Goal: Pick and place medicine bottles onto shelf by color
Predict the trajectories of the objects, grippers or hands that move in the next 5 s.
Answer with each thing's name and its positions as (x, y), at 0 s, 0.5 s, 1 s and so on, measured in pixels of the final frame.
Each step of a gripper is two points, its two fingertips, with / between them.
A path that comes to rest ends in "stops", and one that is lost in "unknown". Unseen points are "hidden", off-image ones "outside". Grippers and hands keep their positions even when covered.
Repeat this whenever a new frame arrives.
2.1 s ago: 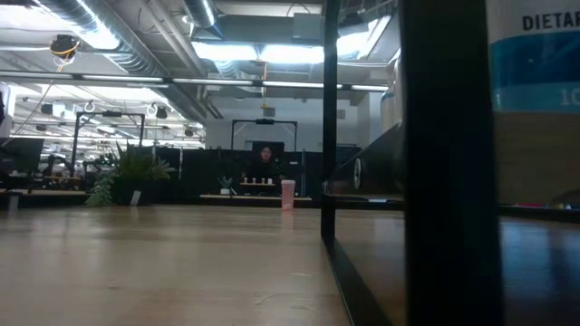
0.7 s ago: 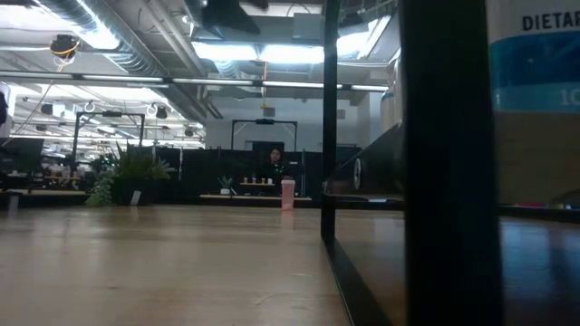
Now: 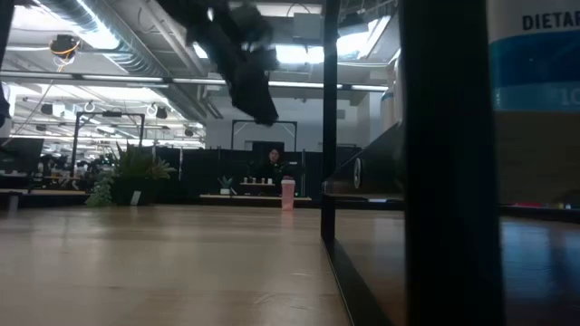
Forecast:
robot's left gripper: (271, 124)/(277, 118) (274, 165)/(278, 163) (279, 166)/(284, 165) (282, 164)/(286, 165) (285, 178)/(288, 179) (290, 177)/(293, 179) (292, 187)/(294, 189) (293, 186)/(295, 188) (292, 187)/(293, 189) (302, 170)/(303, 170) (335, 151)/(337, 149)
robot's right gripper: outside outside (368, 12)/(379, 17) (363, 14)/(374, 19) (363, 14)/(374, 18) (362, 13)/(373, 18) (362, 13)/(374, 18) (361, 13)/(373, 17) (361, 13)/(373, 17) (361, 12)/(370, 18) outside

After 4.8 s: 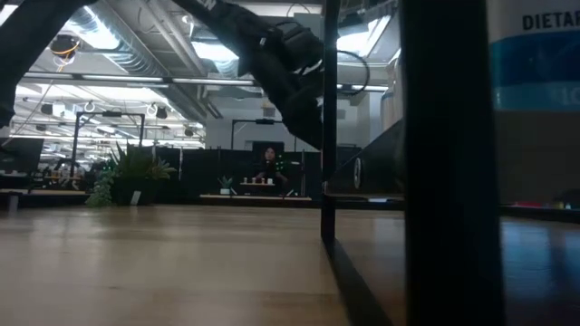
pink medicine bottle: hidden hidden hidden (356, 169) (347, 177) (339, 185) (337, 189) (336, 194) stops
robot's left gripper: (329, 152)/(331, 151) (351, 145)/(355, 143) (371, 150)/(377, 146) (364, 157)/(370, 155) (351, 166)/(357, 164) (338, 173)/(343, 173) (335, 183)/(341, 183) (333, 182)/(340, 183) (330, 171)/(343, 171) (309, 108)/(320, 103) (277, 53)/(284, 41)

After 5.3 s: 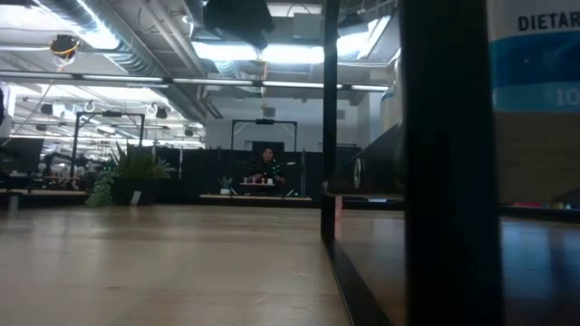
robot's left gripper: (265, 47)/(272, 33) (257, 27)/(265, 10) (245, 6)/outside outside outside stops
robot's right gripper: outside outside outside (366, 1)/(351, 26) (350, 91)/(338, 103) (338, 130)/(328, 140) (337, 156)/(327, 160) (334, 154)/(324, 160) (348, 181)/(337, 185) (342, 184)/(330, 187) (338, 185)/(332, 186)

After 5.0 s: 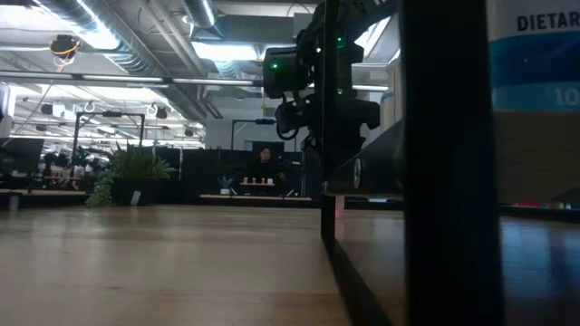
pink medicine bottle: (337, 196) (344, 146) (380, 72) hidden hidden hidden hidden hidden hidden hidden hidden
robot's right gripper: (338, 185)/(332, 186) (344, 145)/(338, 148) (385, 50)/(379, 60) outside/(481, 0) (558, 16)/(533, 44) (570, 65)/(542, 88) (557, 90)/(531, 108) (556, 90)/(527, 110) (555, 89)/(527, 110) (561, 88)/(530, 111) (561, 88)/(530, 111)

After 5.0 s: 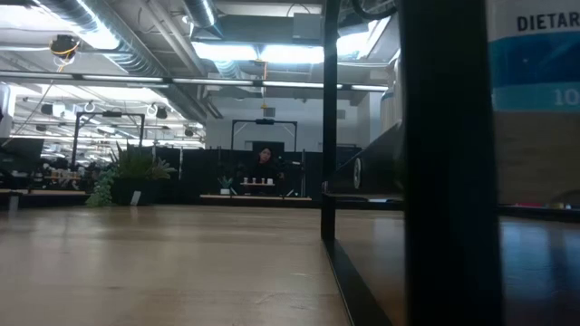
robot's right gripper: (561, 88)/(530, 111) (559, 88)/(528, 111) (574, 78)/(531, 113) (534, 50)/(503, 85) outside/(496, 31) outside outside outside outside stops

